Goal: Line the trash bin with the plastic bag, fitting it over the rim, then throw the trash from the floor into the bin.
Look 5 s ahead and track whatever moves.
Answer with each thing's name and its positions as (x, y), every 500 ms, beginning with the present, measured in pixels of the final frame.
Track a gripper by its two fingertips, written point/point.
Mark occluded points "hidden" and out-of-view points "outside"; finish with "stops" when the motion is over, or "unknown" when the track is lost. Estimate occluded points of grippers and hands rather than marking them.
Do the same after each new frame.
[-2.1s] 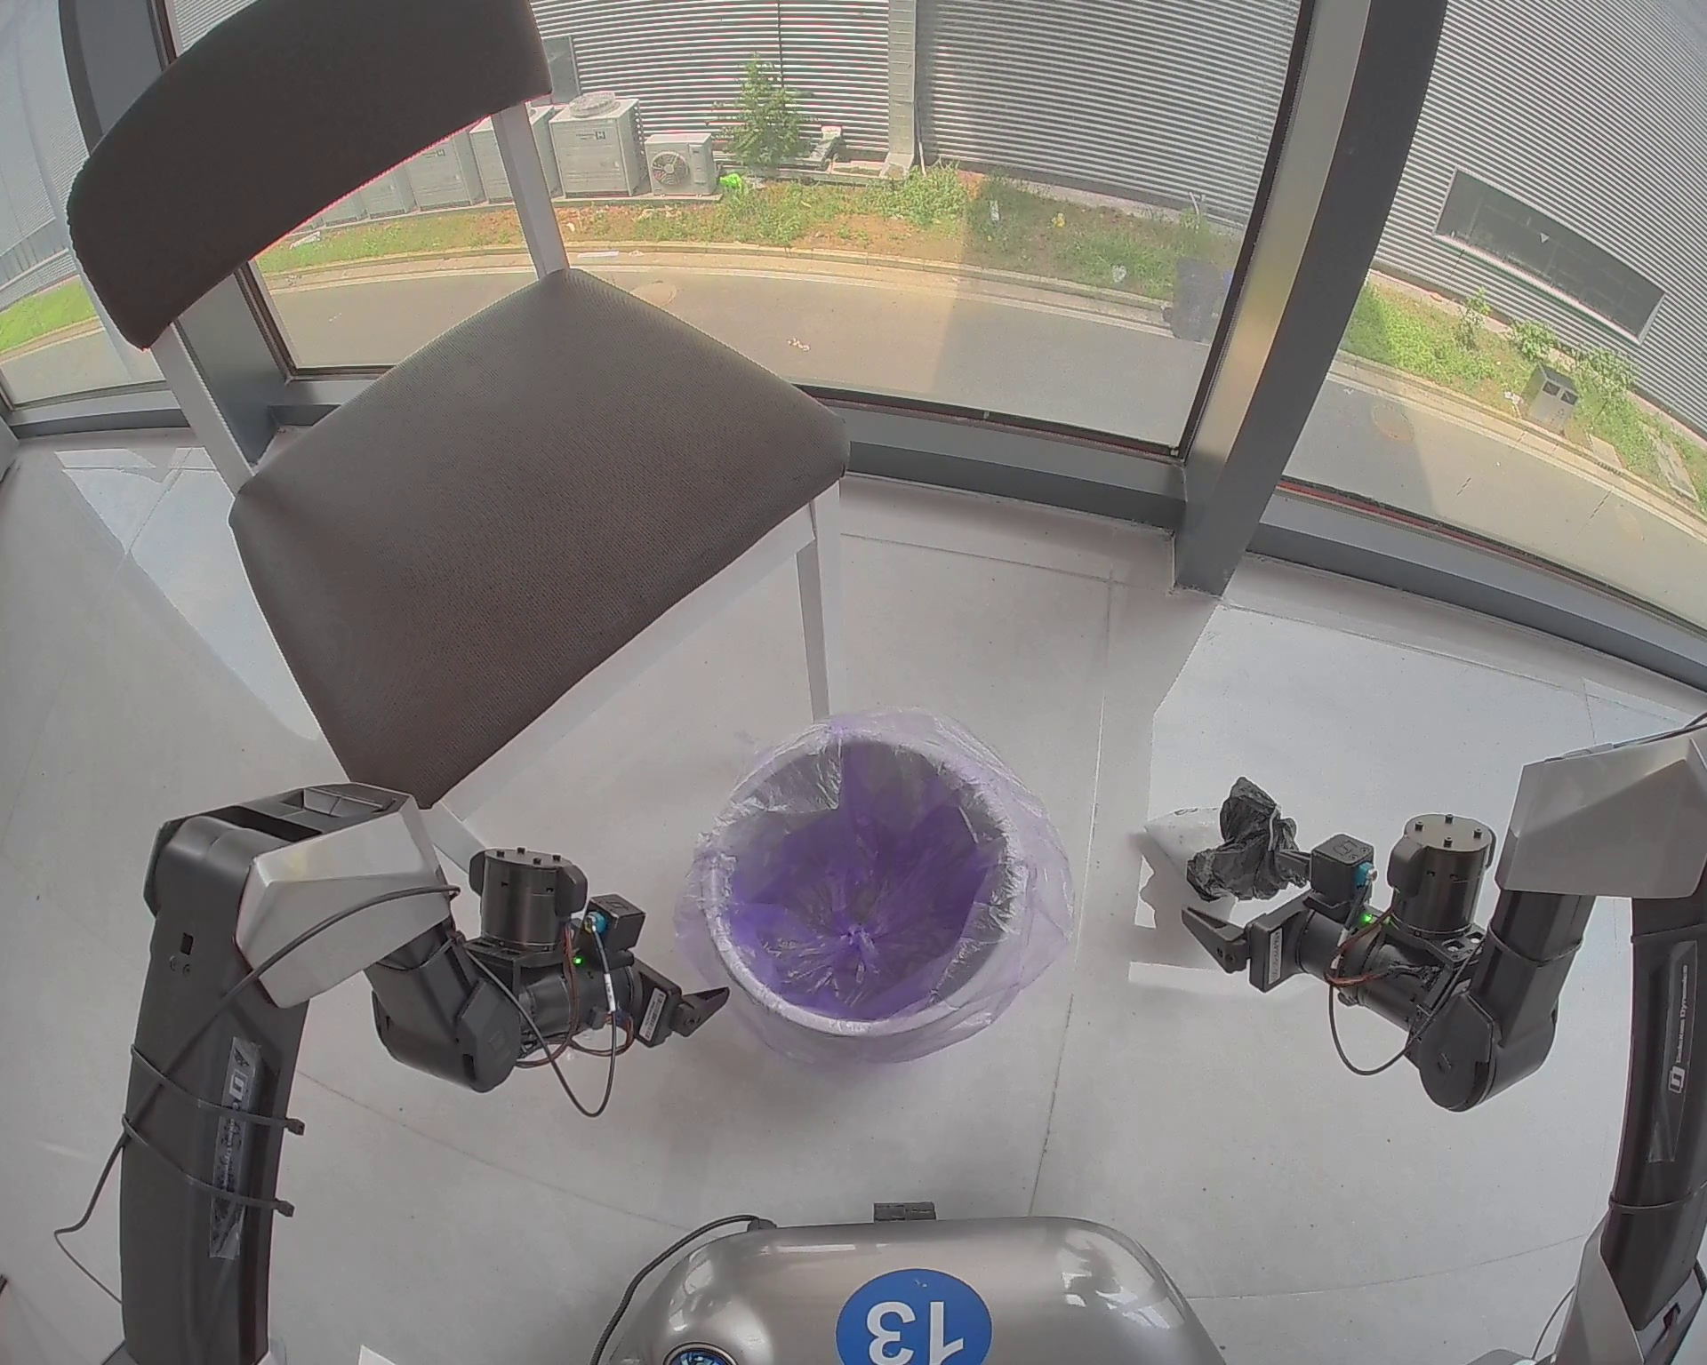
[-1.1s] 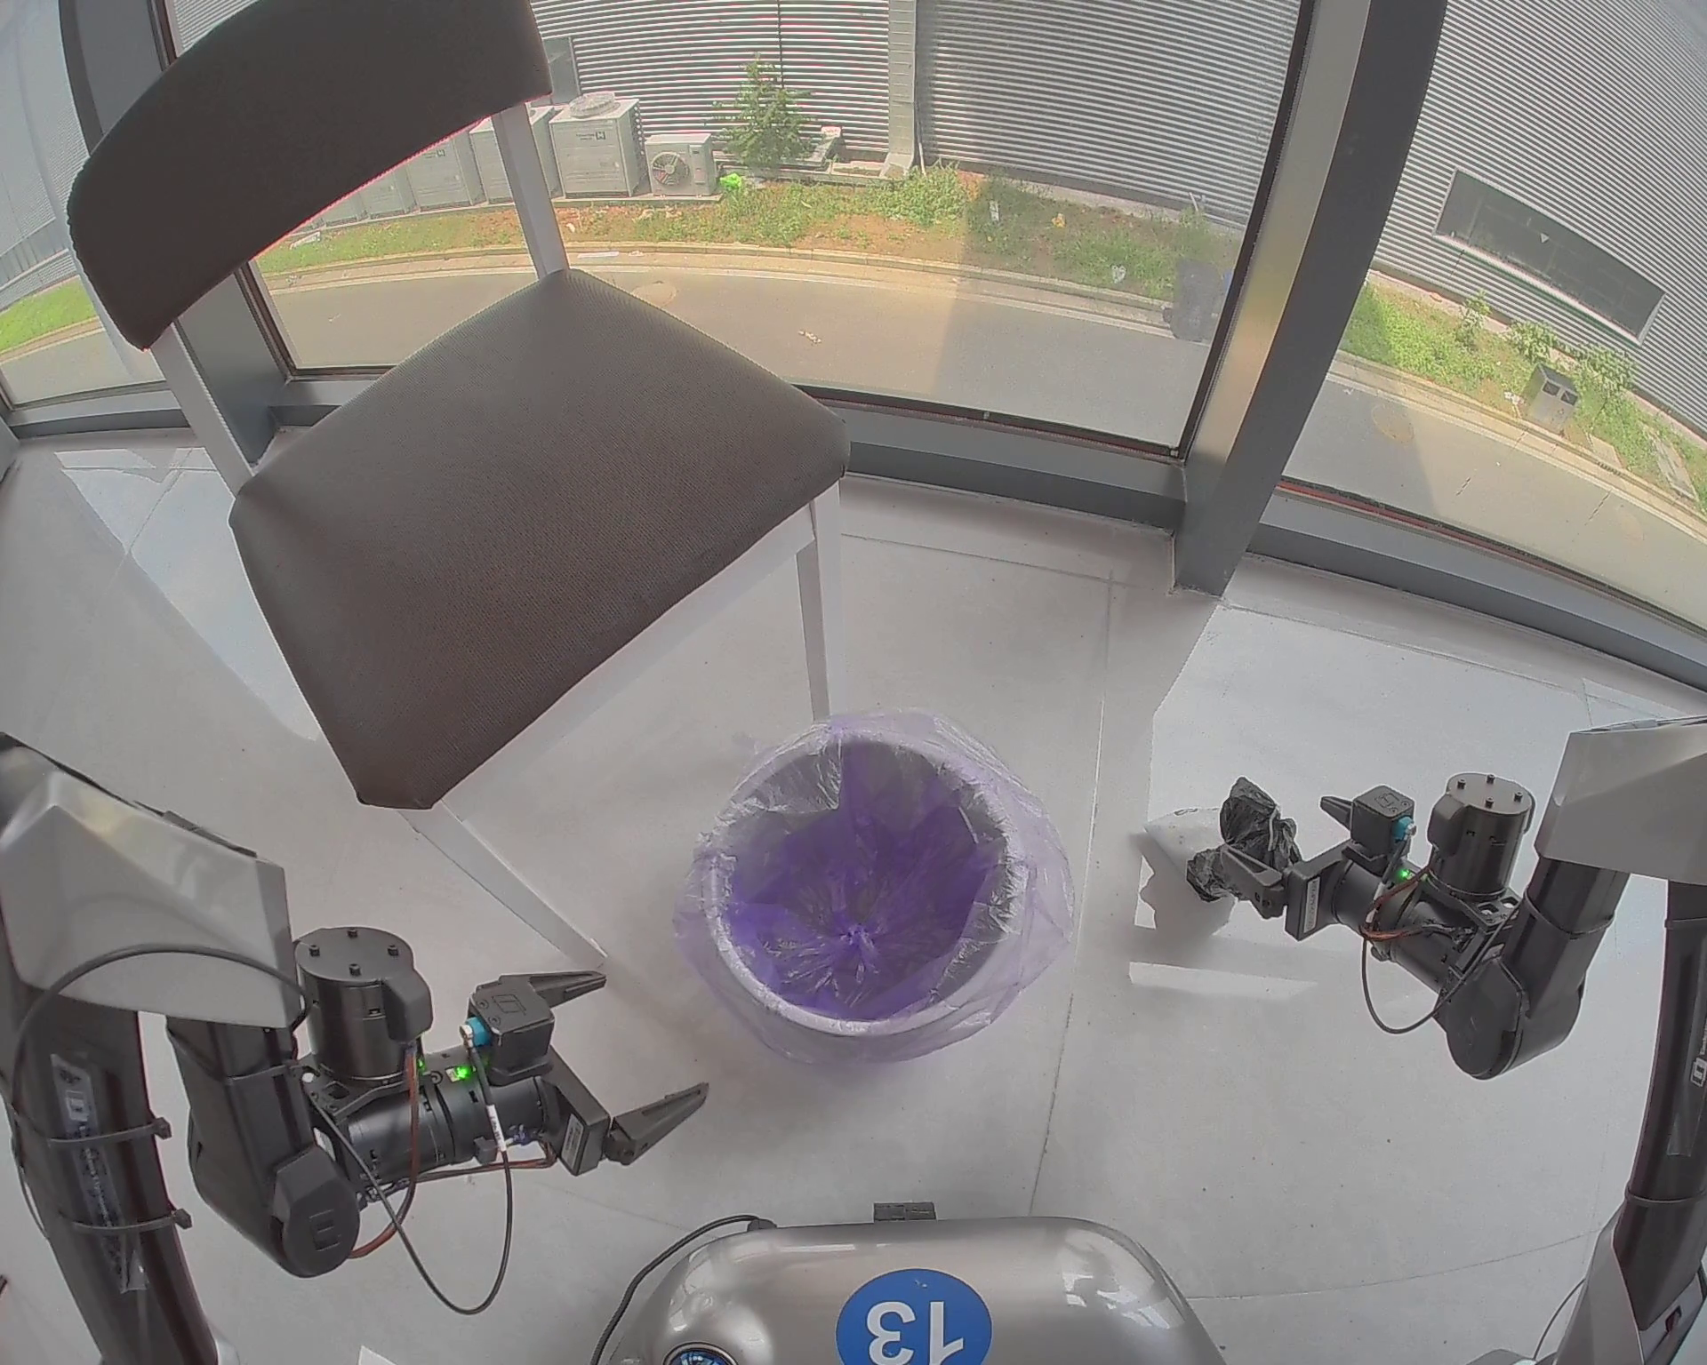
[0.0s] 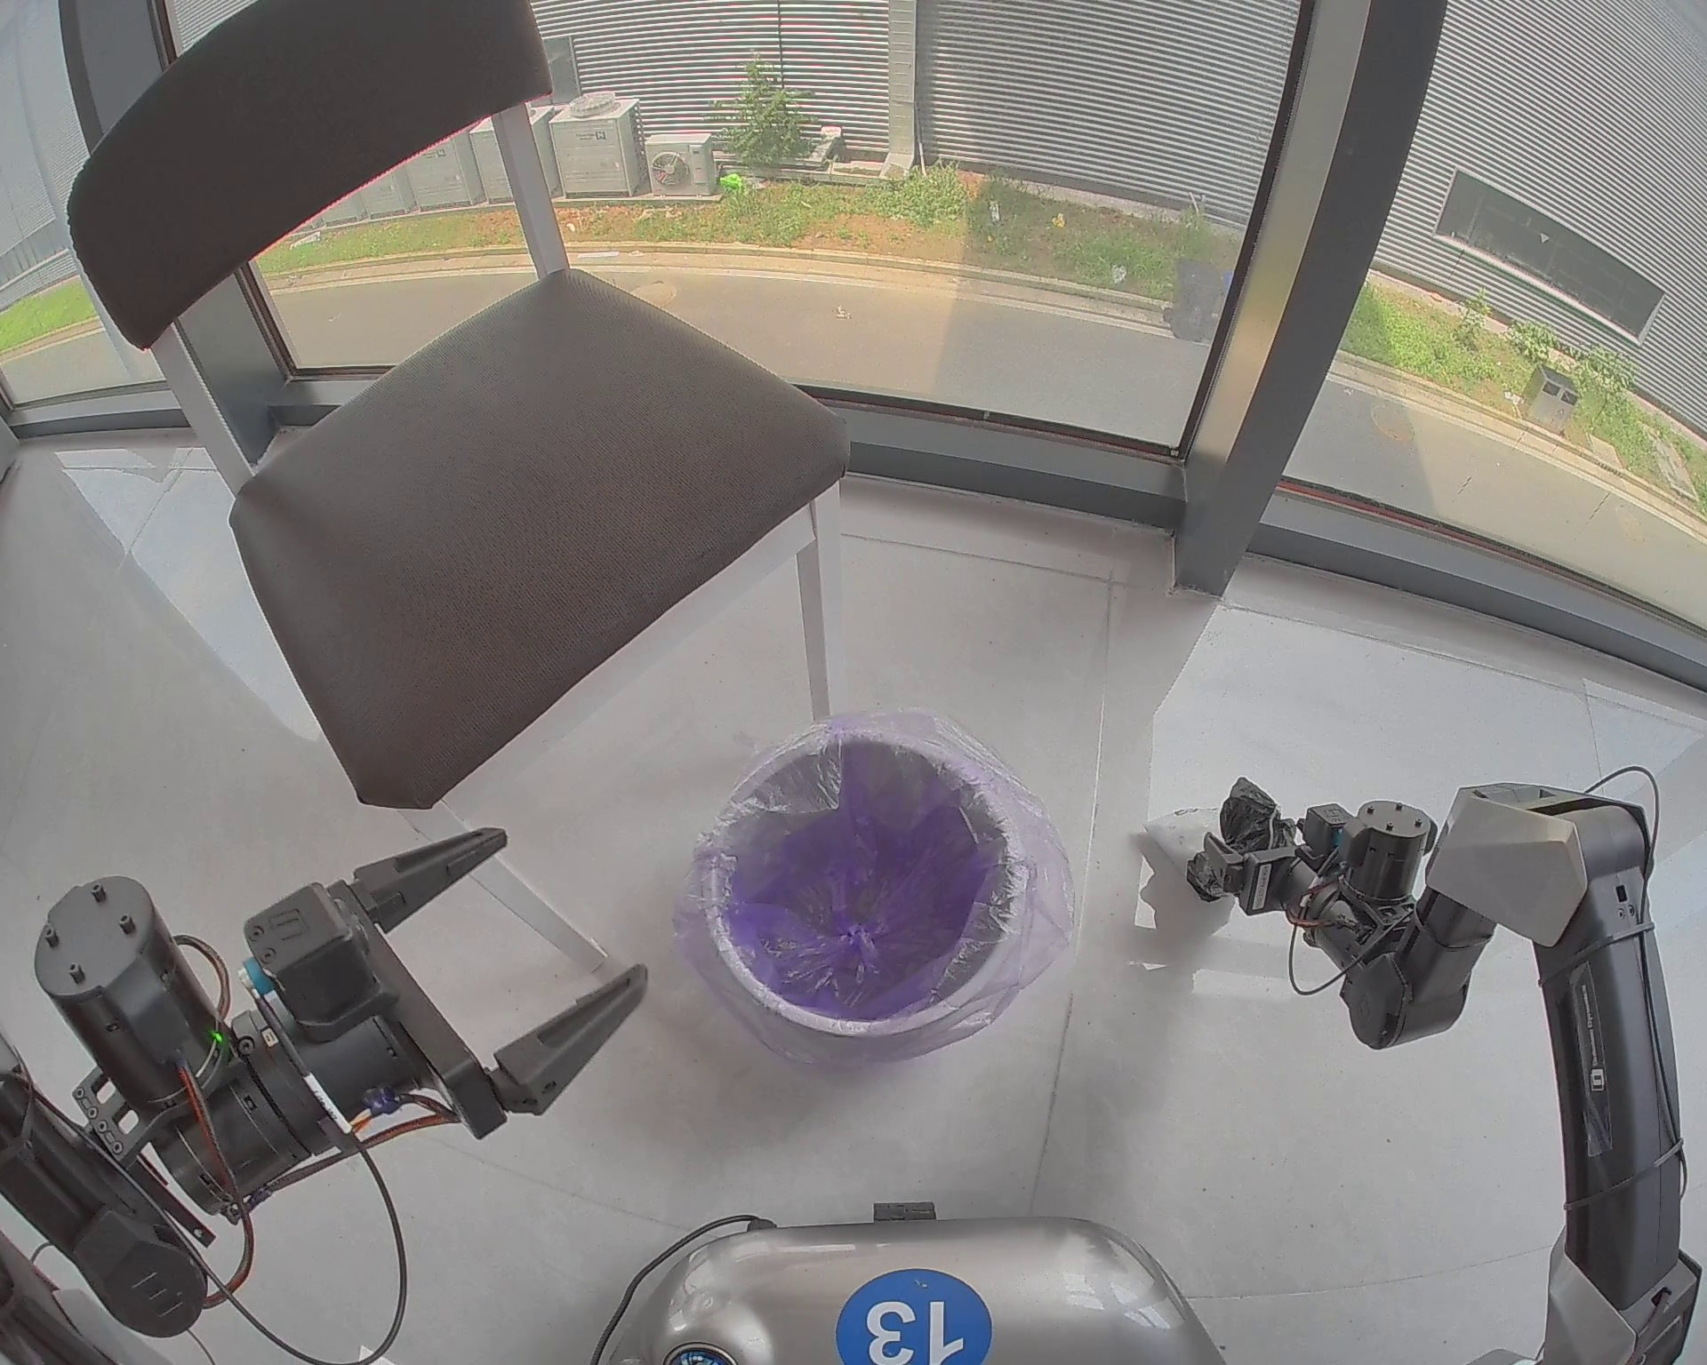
crumpled black and white wrapper: (1227, 845) (1227, 846) (1227, 848) (1229, 860) (1234, 830) (1222, 761) (1195, 688) (1128, 712) (1060, 736) (993, 760) (926, 784)
robot's left gripper: (495, 839)/(633, 975) (382, 753)/(531, 851) (356, 761)/(500, 845) (434, 830)/(578, 949) (460, 839)/(606, 976) (437, 828)/(585, 952) (396, 804)/(548, 913) (378, 812)/(528, 900) (379, 814)/(528, 902) (346, 822)/(493, 916) (289, 840)/(433, 983)
robot's right gripper: (1209, 830)/(1296, 820) (1200, 803)/(1286, 798) (1244, 813)/(1252, 813) (1254, 830)/(1259, 830) (1263, 789)/(1267, 789) (1267, 690)/(1272, 689) (1223, 634)/(1228, 632) (1134, 594)/(1141, 590) (1017, 730)/(1024, 725) (887, 865)/(893, 860) (830, 851)/(836, 847)

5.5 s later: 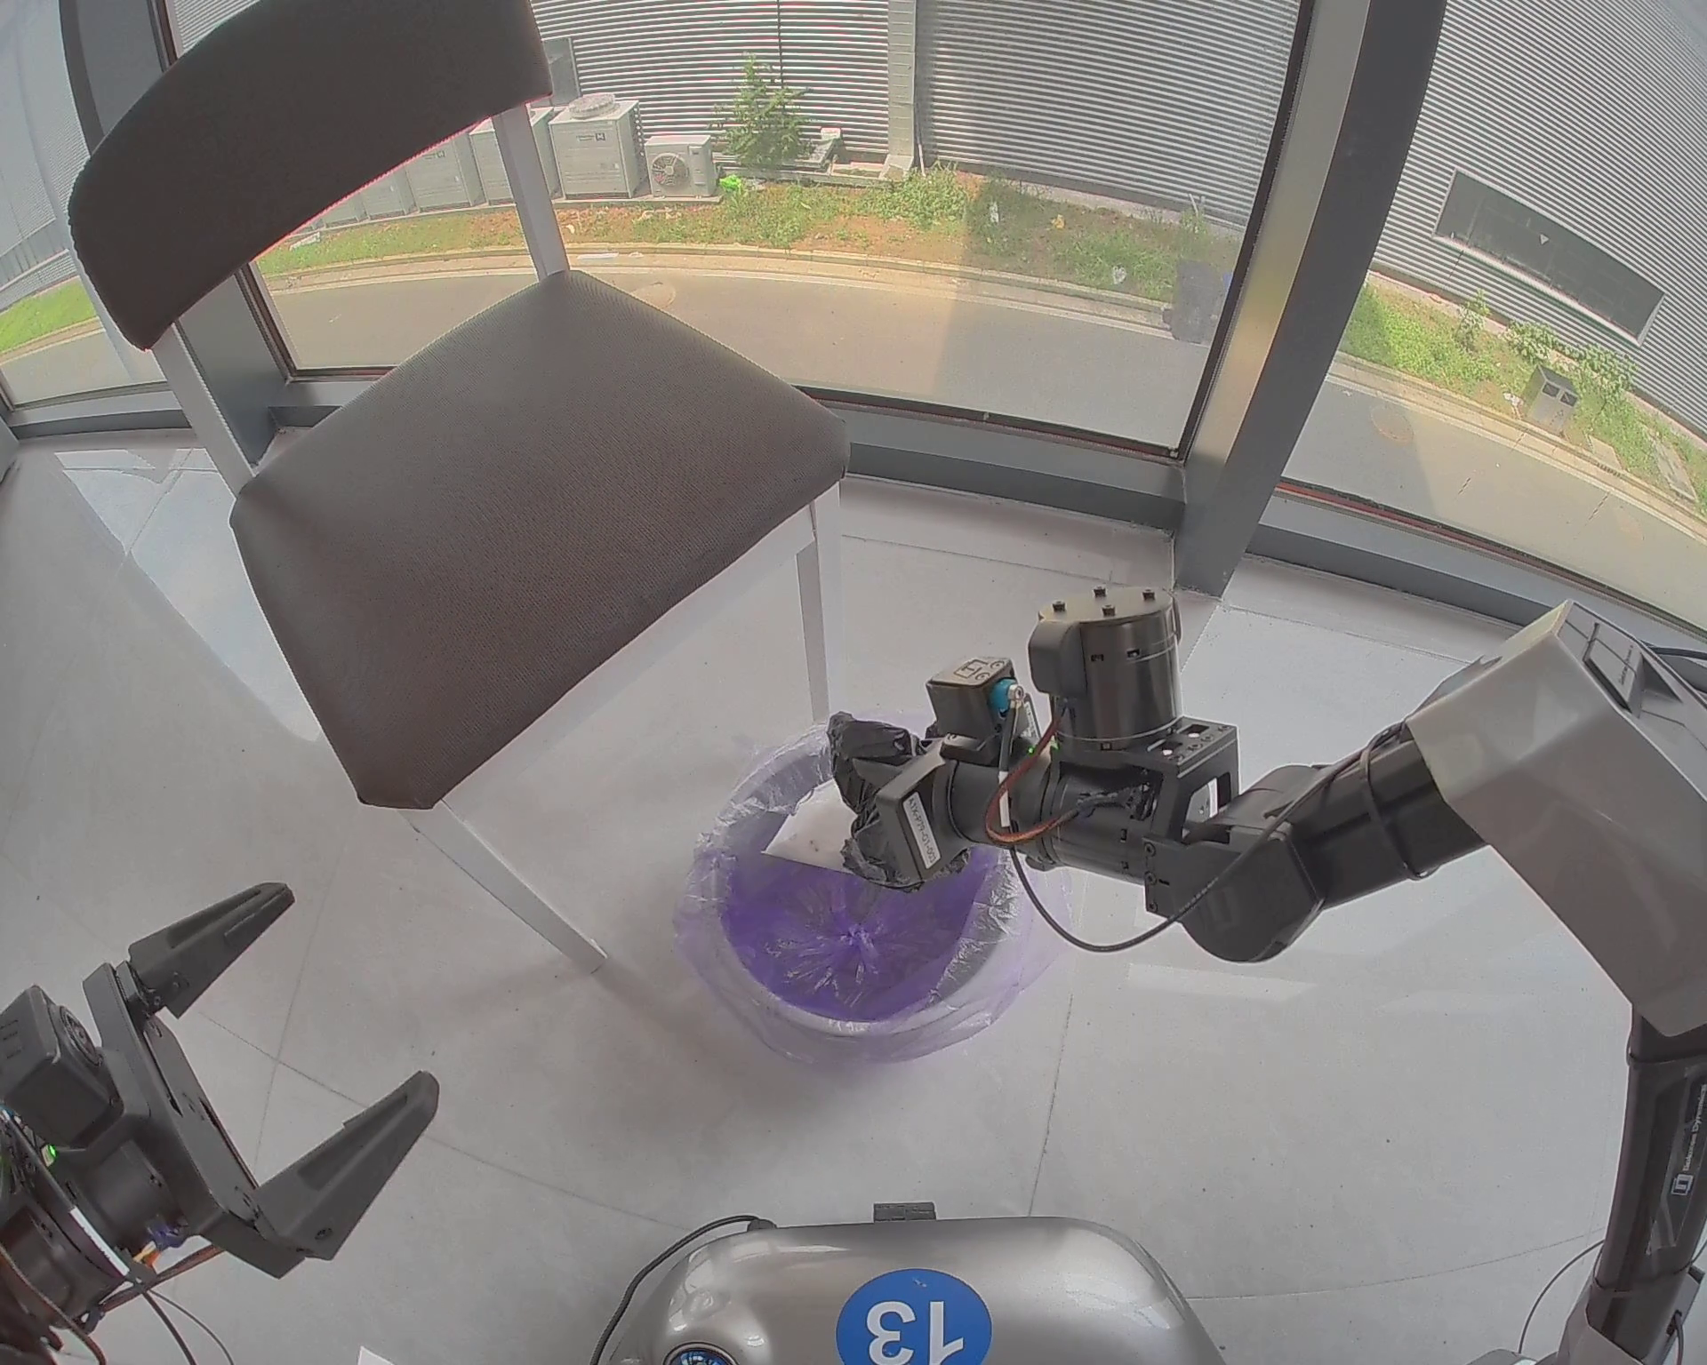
round trash bin: (864, 885) (864, 917) (864, 949) (864, 968) (864, 968) (864, 969) (876, 970) (937, 968) (995, 968) stops
purple plastic bag: (875, 888) (874, 918) (873, 947) (872, 965) (872, 965) (872, 965) (883, 965) (943, 961) (1001, 958) stops
crumpled black and white wrapper: (859, 808) (865, 844) (871, 880) (874, 934) (868, 989) (867, 1000) (891, 1006) (960, 1005) (1007, 994) stops
robot's left gripper: (290, 893)/(431, 1086) (264, 777)/(417, 913) (289, 810)/(441, 943) (306, 833)/(460, 973) (305, 833)/(457, 972) (309, 843)/(462, 982) stops
robot's right gripper: (858, 755)/(864, 751) (868, 769)/(874, 765) (878, 823)/(883, 818) (871, 896)/(876, 891) (856, 944)/(860, 939) (836, 964)/(840, 959) (898, 989)/(902, 984) (969, 980)/(972, 975) (1019, 947)/(1022, 942) (973, 959)/(989, 936) (971, 986)/(1044, 883)

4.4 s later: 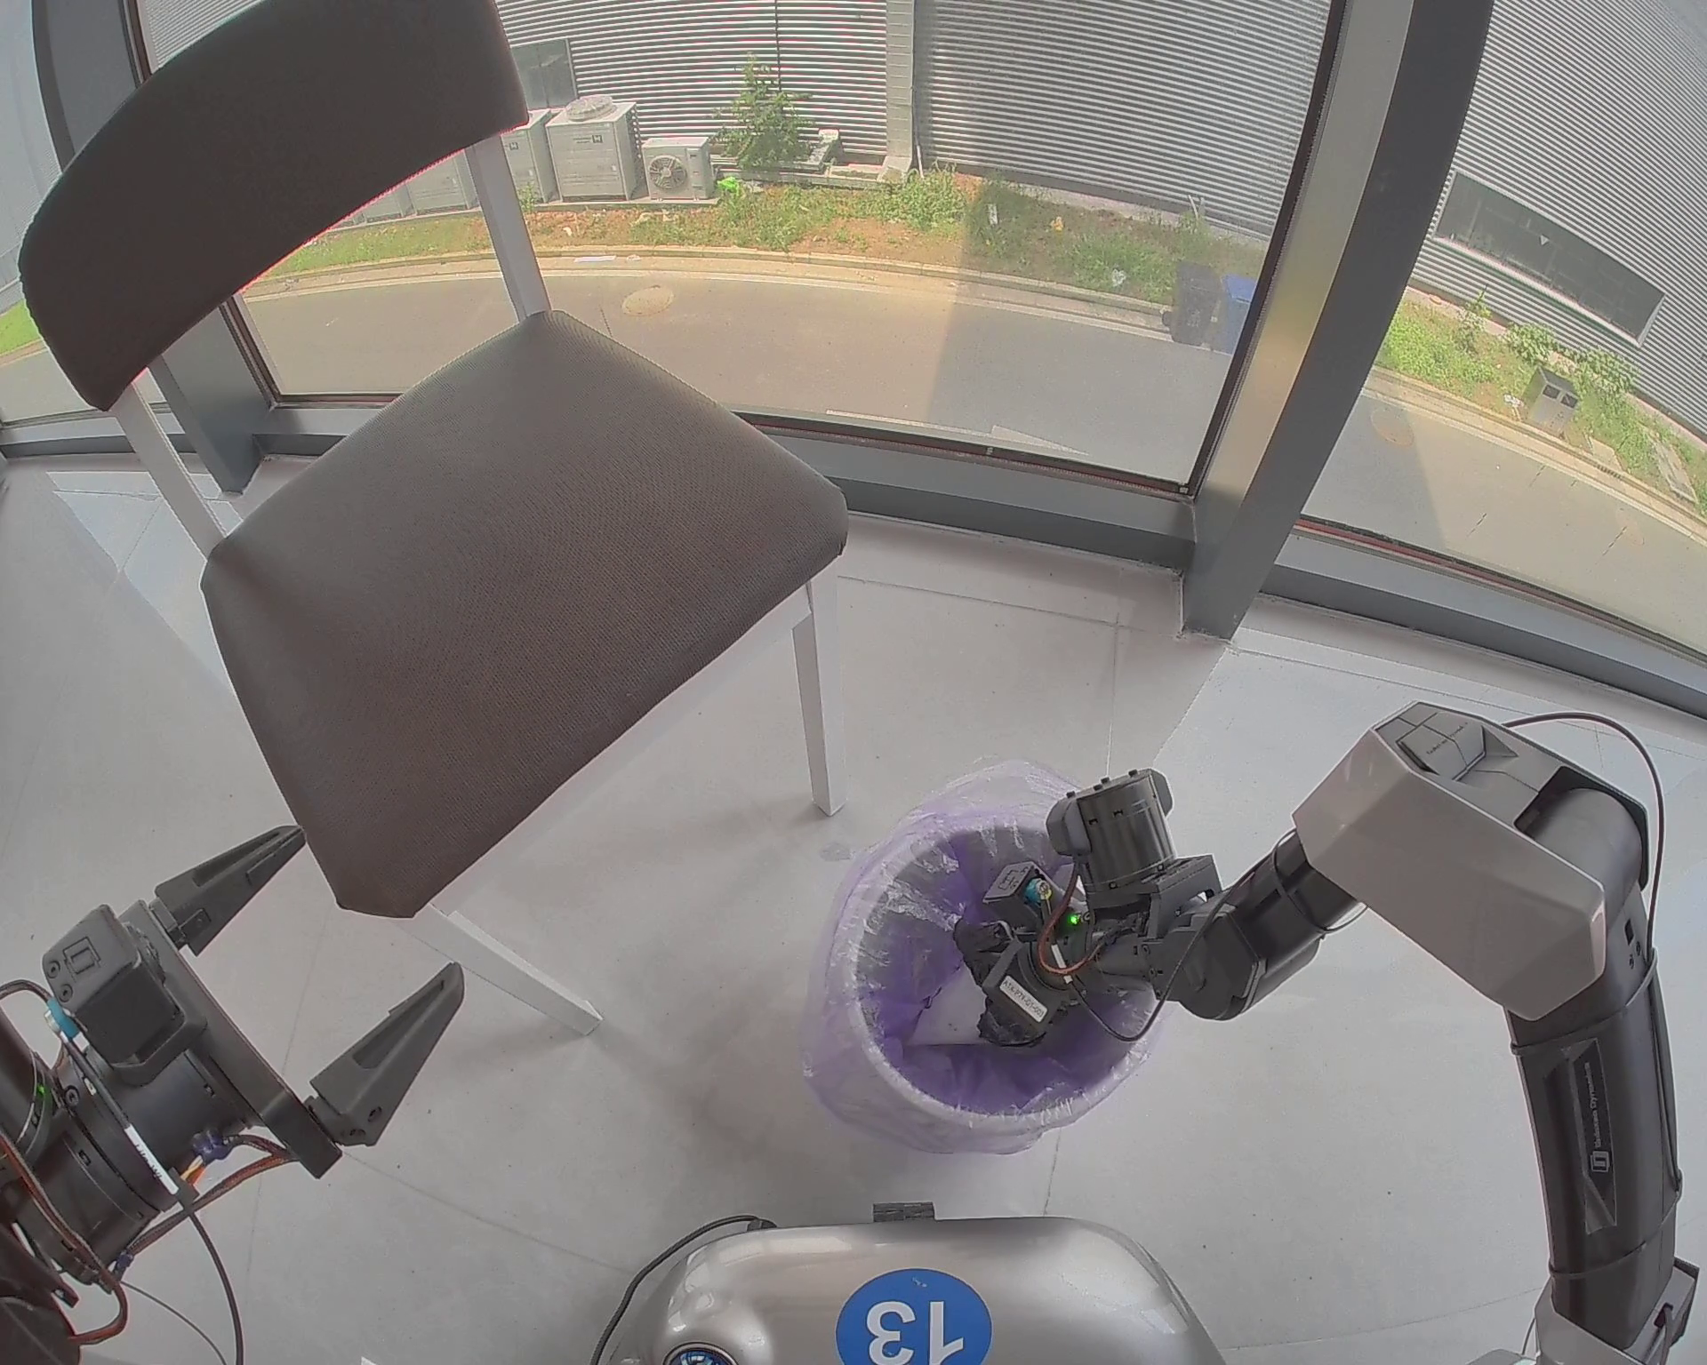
crumpled black and white wrapper: (990, 994) (1002, 993) (1014, 993) (1024, 992) (1024, 992) (1024, 992) (1024, 992) (1024, 992) (1020, 992) stops
robot's left gripper: (305, 847)/(457, 989) (301, 846)/(454, 990) (350, 915)/(500, 1066) (476, 1002)/(618, 1139) (573, 1008)/(708, 1100) (659, 926)/(773, 1005) (721, 949)/(786, 1050) (795, 979)/(846, 1078) (819, 1009)/(844, 1060) (813, 1026)/(816, 1031) (814, 1026)/(817, 1031)
robot's right gripper: (981, 951)/(986, 945) (962, 993)/(1035, 892) (1027, 926)/(1123, 817) (1180, 844)/(1317, 775) (1297, 844)/(1434, 801) (1323, 885)/(1456, 828) (1286, 955)/(1405, 851) (1290, 965)/(1403, 850) (1285, 973)/(1396, 855) (1277, 986)/(1388, 869) (1272, 1006)/(1381, 888)

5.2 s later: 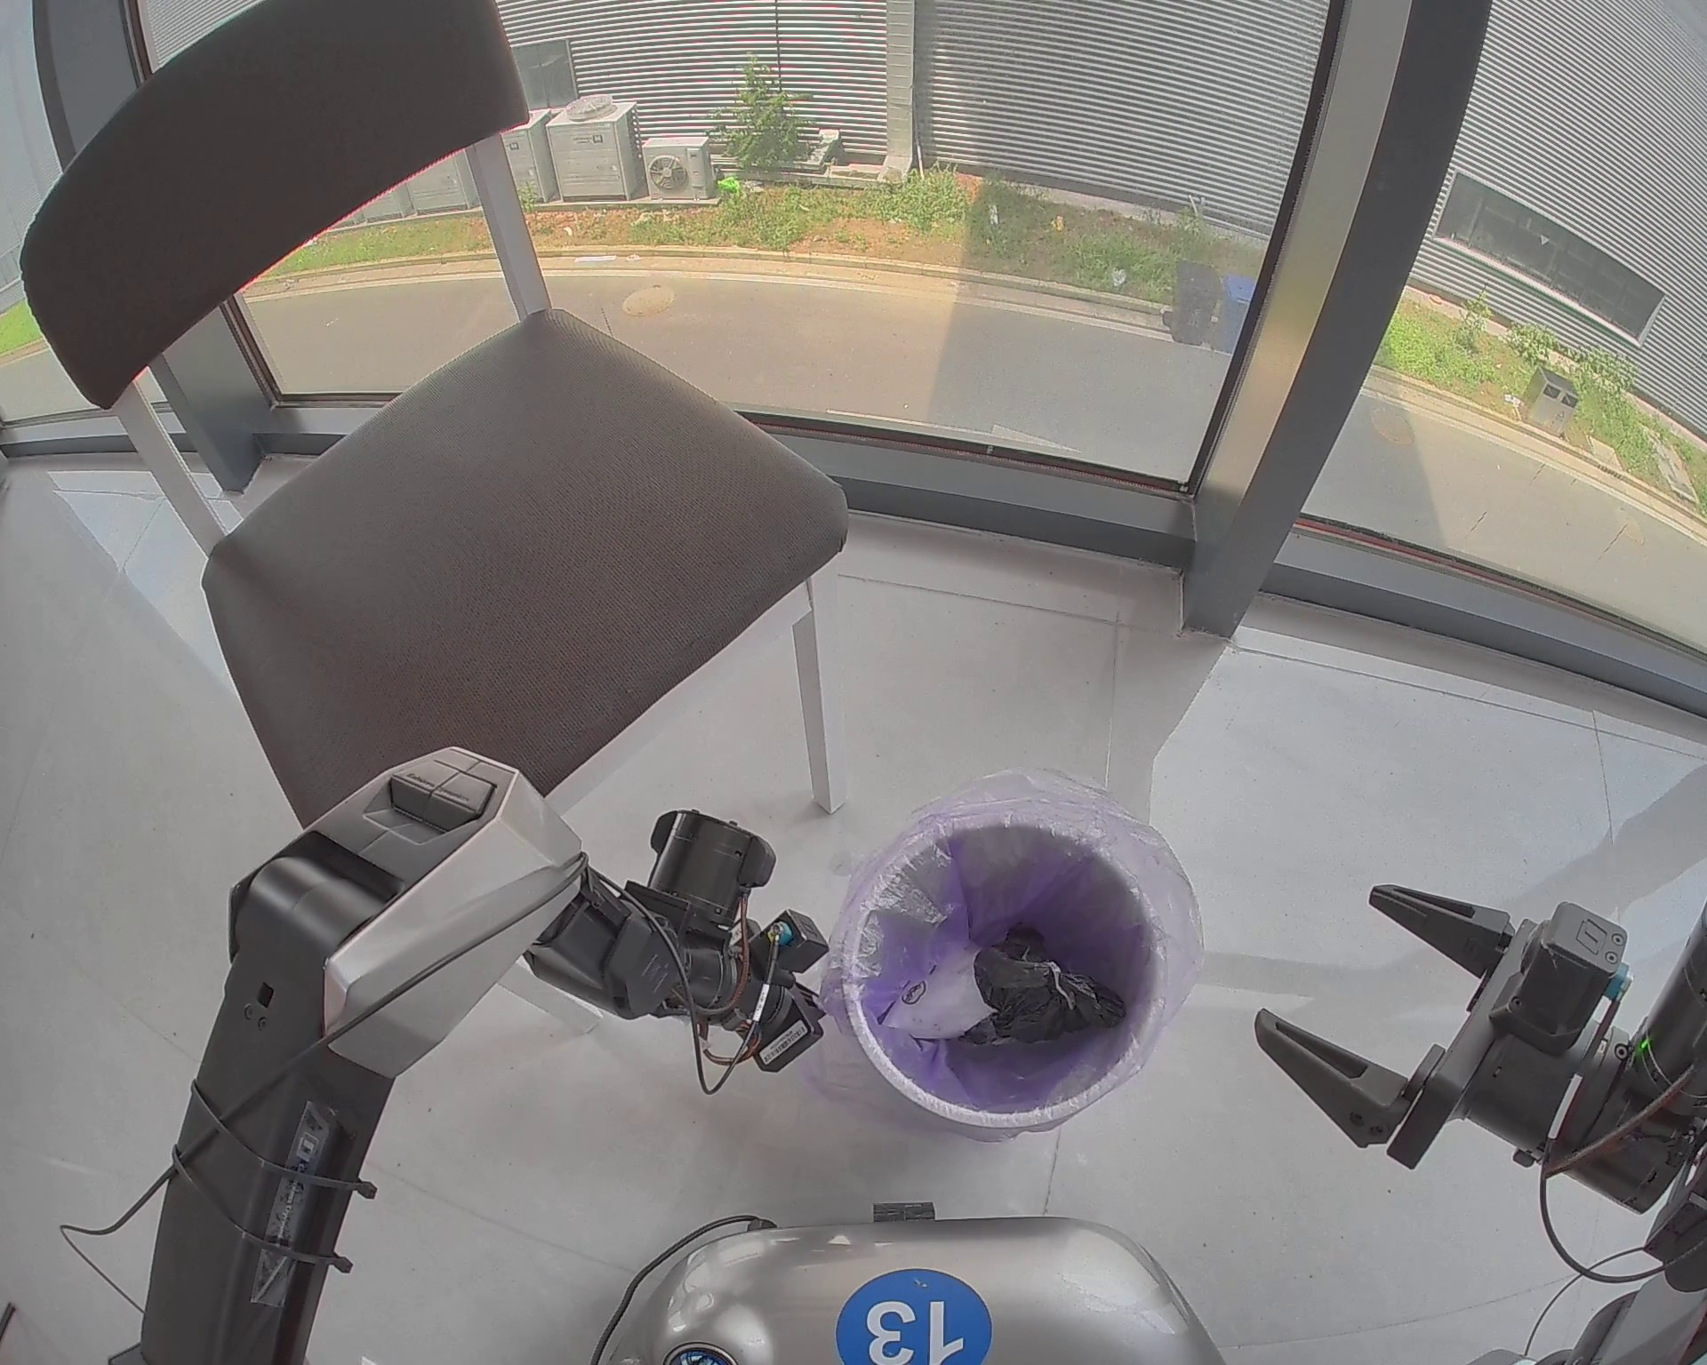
robot's left gripper: (823, 1005)/(826, 1010) (840, 955)/(843, 960) (847, 938)/(850, 942) (852, 953)/(855, 957) (822, 910)/(875, 998) (758, 900)/(813, 997) (761, 826)/(827, 944) (830, 548)/(978, 664) (455, 307)/(623, 335) (182, 231)/(338, 219) outside
robot's right gripper: (1268, 1024)/(1376, 904) (1270, 1024)/(1378, 904) (1263, 1041)/(1368, 920) (1264, 1041)/(1369, 923) (1264, 1042)/(1369, 923) (1266, 1053)/(1369, 928) (1295, 1031)/(1396, 906) (1335, 961)/(1442, 866) (1485, 530)/(1591, 552) (1522, 345)/(1628, 388) outside

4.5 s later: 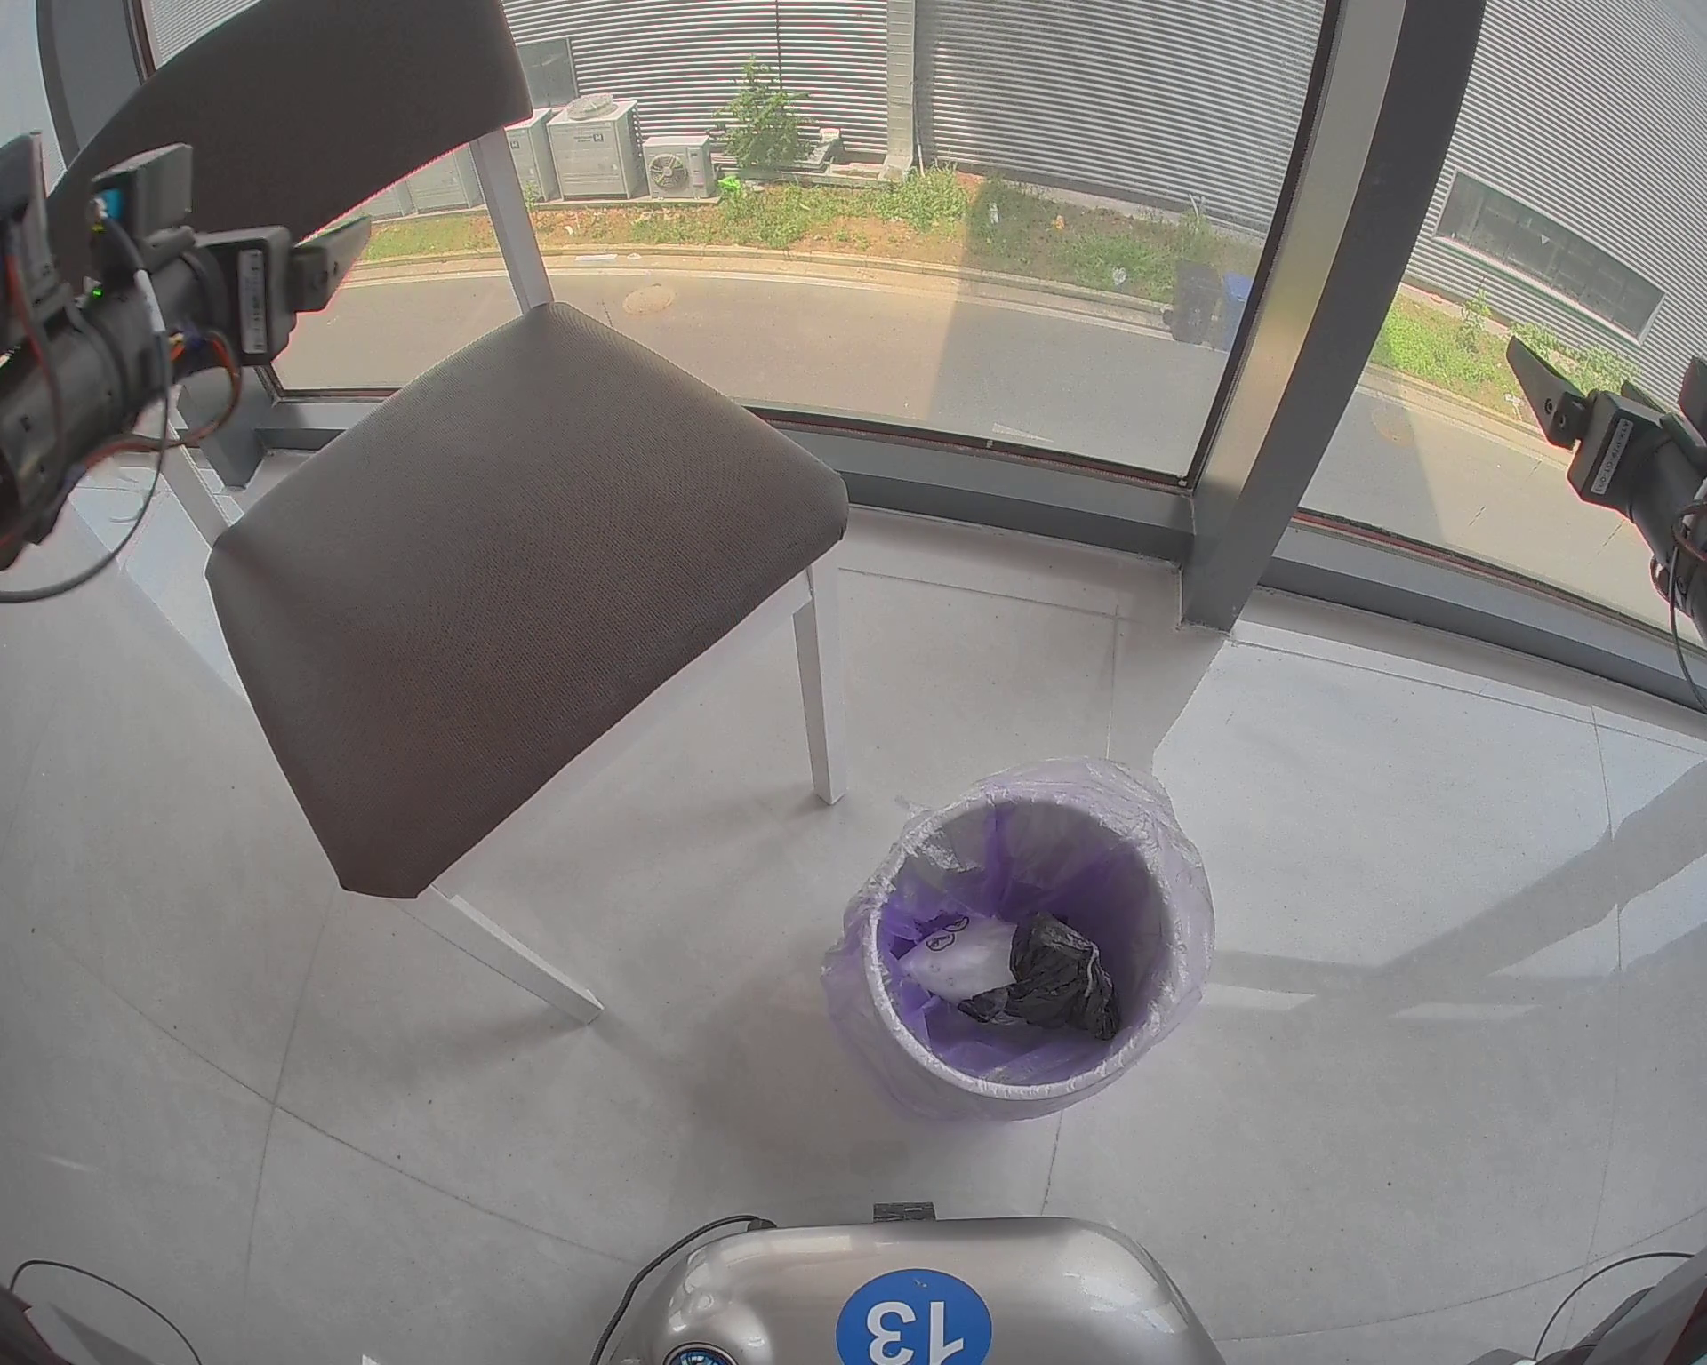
robot's left gripper: (182, 231)/(338, 219) outside outside outside outside outside outside outside (34, 1103)/(147, 1155) (102, 1150)/(230, 1223) (101, 1150)/(229, 1222)
robot's right gripper: (1522, 345)/(1628, 388) outside outside outside outside outside outside outside outside outside (1693, 1083)/outside

